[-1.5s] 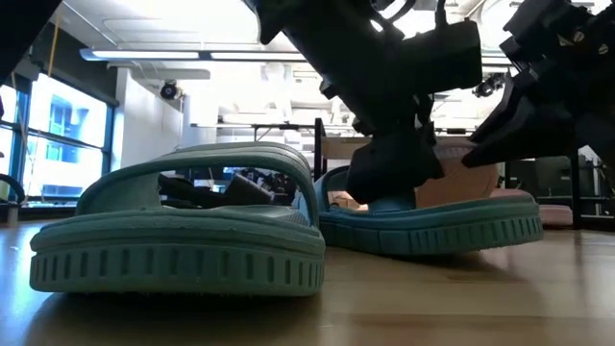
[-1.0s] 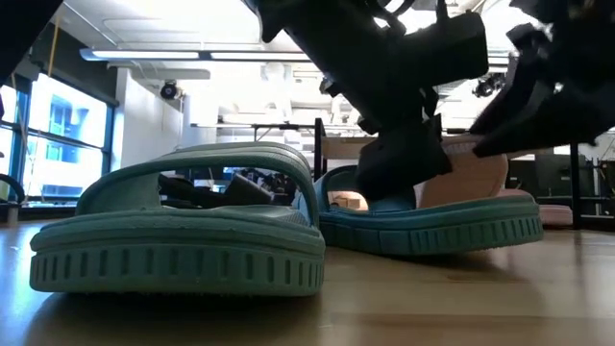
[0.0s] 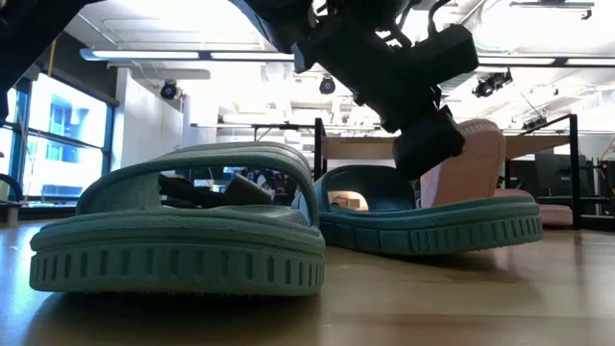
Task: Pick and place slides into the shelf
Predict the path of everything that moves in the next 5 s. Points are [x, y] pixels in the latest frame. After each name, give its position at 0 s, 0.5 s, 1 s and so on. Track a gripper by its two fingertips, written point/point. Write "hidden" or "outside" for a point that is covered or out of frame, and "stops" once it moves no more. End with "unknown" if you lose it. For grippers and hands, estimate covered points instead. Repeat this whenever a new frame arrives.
green slide sandal: [421, 215] [415, 215] [410, 214] [408, 214] [408, 214] [408, 214] [408, 214] [376, 212] [332, 210] stops
pink slide sandal: [462, 173] [464, 185] [466, 197] [463, 201] [465, 204] [469, 207] stops
robot's left gripper: [456, 146]/[458, 150] [463, 168]/[464, 173] [465, 185]/[466, 190] [460, 190]/[461, 196] [474, 190]/[477, 203] [473, 189]/[477, 213] [465, 195]/[470, 232] [427, 200]/[417, 236] [411, 176]/[401, 205] [388, 143]/[384, 165] [393, 85]/[391, 97]
robot's right gripper: outside outside outside [613, 173]/[606, 168] outside/[613, 171] outside/[613, 171] outside/[613, 170] [569, 167]/[560, 150] [519, 161]/[514, 143] [557, 156]/[550, 140] [562, 202]/[557, 187]

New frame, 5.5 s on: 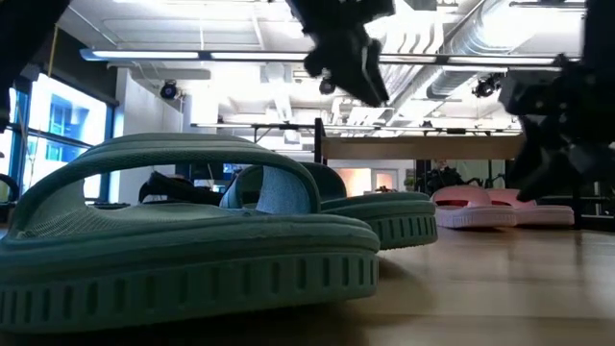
robot's left gripper: [387, 99]/[379, 107] [352, 92]/[346, 101] [334, 105]/[327, 116] stops
robot's right gripper: [520, 199]/[511, 182] [493, 209]/[483, 193] [493, 220]/[483, 208] [486, 219]/[484, 216] [487, 211]/[487, 211] [478, 210]/[478, 210] [477, 212]/[477, 212] [478, 216]/[478, 216] [481, 220]/[476, 212] [491, 221]/[487, 210] [507, 225]/[501, 213]

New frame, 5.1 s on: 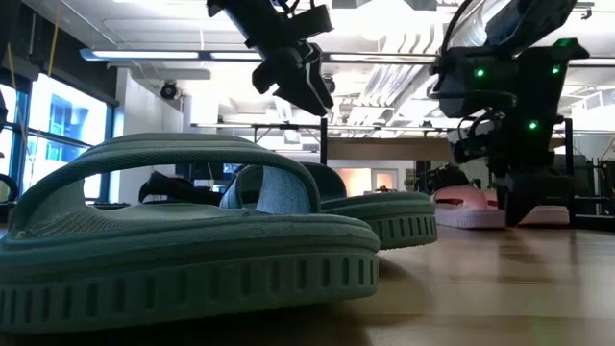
robot's left gripper: [332, 106]/[326, 117] [327, 114]/[319, 124] [325, 119]/[316, 129] [326, 118]/[317, 128] [326, 118]/[318, 128] [326, 118]/[318, 128] [326, 118]/[317, 128] [329, 118]/[319, 126] [361, 73]/[340, 76] [334, 66]/[321, 77] [315, 84]/[296, 95]
robot's right gripper: [511, 225]/[504, 213] [508, 189]/[500, 179] [467, 197]/[467, 197] [491, 225]/[491, 225] [495, 223]/[495, 223] [493, 223]/[493, 223] [493, 226]/[493, 226] [481, 206]/[480, 206] [444, 86]/[437, 94] outside outside

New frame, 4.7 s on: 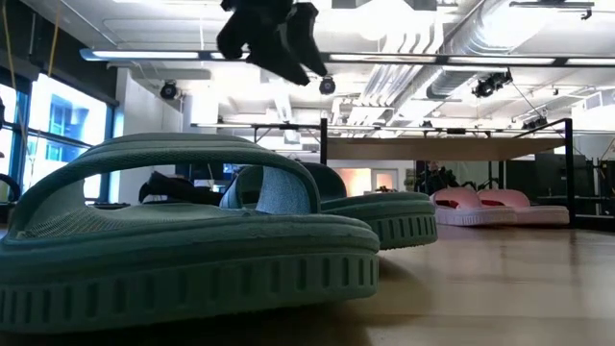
green slide sandal: [179, 236] [179, 236] [179, 236] [164, 236] stops
green slide sandal: [332, 210] [332, 210] [332, 210] [325, 209] [327, 203] [331, 196] [336, 189] [357, 164] [383, 134] [386, 156] [370, 181]
robot's left gripper: [325, 75]/[309, 86] [315, 84]/[296, 94] [317, 83]/[298, 91] [318, 82]/[300, 90] [318, 82]/[300, 89] [319, 81]/[301, 88] [334, 58]/[317, 72] [336, 24]/[317, 48] [355, 66]/[325, 101] [367, 73]/[335, 107] [365, 76]/[333, 109]
robot's right gripper: outside [498, 79]/[452, 64] [474, 206]/[427, 165] [416, 255]/[375, 206] [428, 264]/[384, 216] [387, 251]/[365, 224] [366, 198]/[364, 195] [395, 110]/[394, 108] [408, 92]/[407, 92] [427, 119]/[426, 119] [403, 174]/[402, 173]

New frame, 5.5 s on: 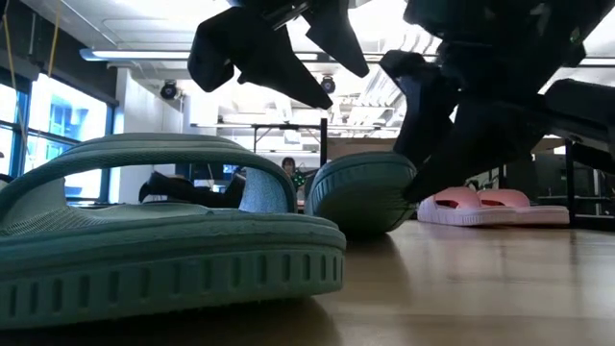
green slide sandal: [160, 235] [160, 235] [160, 235] [160, 235] [160, 235] [160, 235] [170, 215] [196, 164] [223, 112] [258, 63] [287, 78]
green slide sandal: [361, 194] [362, 209] stops
robot's left gripper: [365, 76]/[333, 109] [364, 77]/[331, 110] [337, 103]/[299, 131] [286, 120]/[224, 111] [224, 119]/[163, 58] [215, 149]/[156, 74] [200, 205]/[133, 130] [178, 180]/[164, 166] [200, 117]/[199, 115] [231, 14]/[231, 14] [260, 58]/[260, 58]
robot's right gripper: [408, 195]/[391, 183] [419, 207]/[389, 188] [431, 172]/[399, 151] [441, 110]/[409, 102] [497, 126]/[446, 129] [522, 125]/[461, 132] [520, 122]/[459, 128] [525, 147]/[470, 148] [492, 171]/[467, 163] [470, 111]/[460, 100] [469, 17]/[471, 27]

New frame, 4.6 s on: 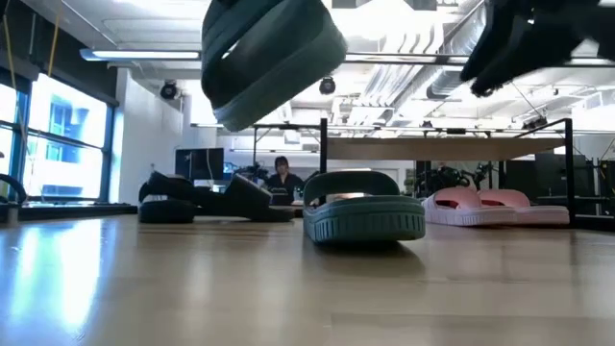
green slide sandal: [268, 54] [292, 85] [292, 109] [293, 112] [296, 118] [303, 126] [298, 129] [327, 98] [369, 58] [413, 35] [461, 39]
robot's left gripper: [238, 14]/[237, 14] [264, 70]/[264, 70] [262, 102]/[262, 102] [264, 102]/[264, 102] [271, 108]/[271, 108] [285, 108]/[285, 108] [285, 108]/[283, 108] [275, 84]/[263, 87] outside outside outside
robot's right gripper: [471, 92]/[462, 83] [465, 2]/[467, 16] outside outside/[346, 35] outside/[341, 32] [326, 35]/[329, 67] [325, 59]/[326, 70] [325, 65]/[326, 69] [370, 5]/[370, 9] outside outside

